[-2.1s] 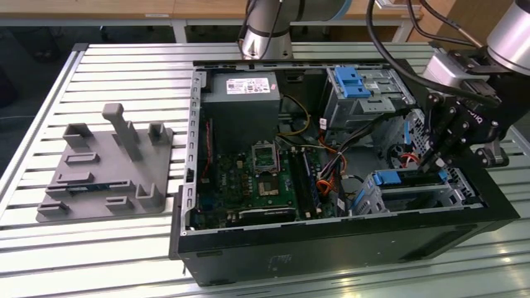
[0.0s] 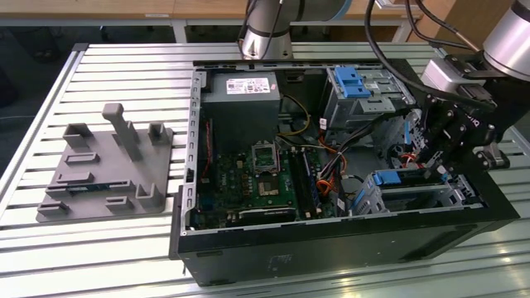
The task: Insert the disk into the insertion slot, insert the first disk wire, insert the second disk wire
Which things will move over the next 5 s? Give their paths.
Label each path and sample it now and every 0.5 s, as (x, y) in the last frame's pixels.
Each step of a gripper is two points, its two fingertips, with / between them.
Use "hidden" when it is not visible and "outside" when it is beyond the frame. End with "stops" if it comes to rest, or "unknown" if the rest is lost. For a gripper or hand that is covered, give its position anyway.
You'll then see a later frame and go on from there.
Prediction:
gripper: (423, 166)/(430, 177) (427, 158)/(437, 172) (436, 148)/(447, 162) (437, 146)/(448, 161) (438, 146)/(449, 160) (438, 145)/(449, 160) (438, 145)/(449, 160) (439, 145)/(450, 159) (439, 144)/(450, 159) (436, 140)/(447, 154) (429, 131)/(440, 144)

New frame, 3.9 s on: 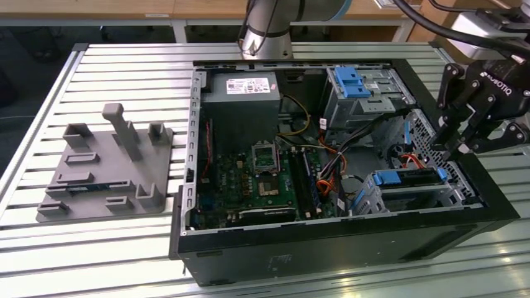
gripper: (439, 144)/(450, 159) (437, 141)/(448, 156) (431, 132)/(441, 145) (425, 124)/(435, 136) (420, 121)/(431, 132) (417, 123)/(427, 133) (410, 124)/(421, 133) (407, 127)/(417, 136) (405, 131)/(416, 140) stops

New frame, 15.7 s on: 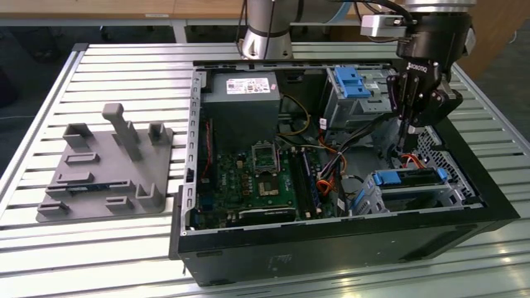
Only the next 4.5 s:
blue disk data wire: (404, 136) (406, 138) (407, 139) (407, 140) (408, 141) (408, 143) (409, 144) stops

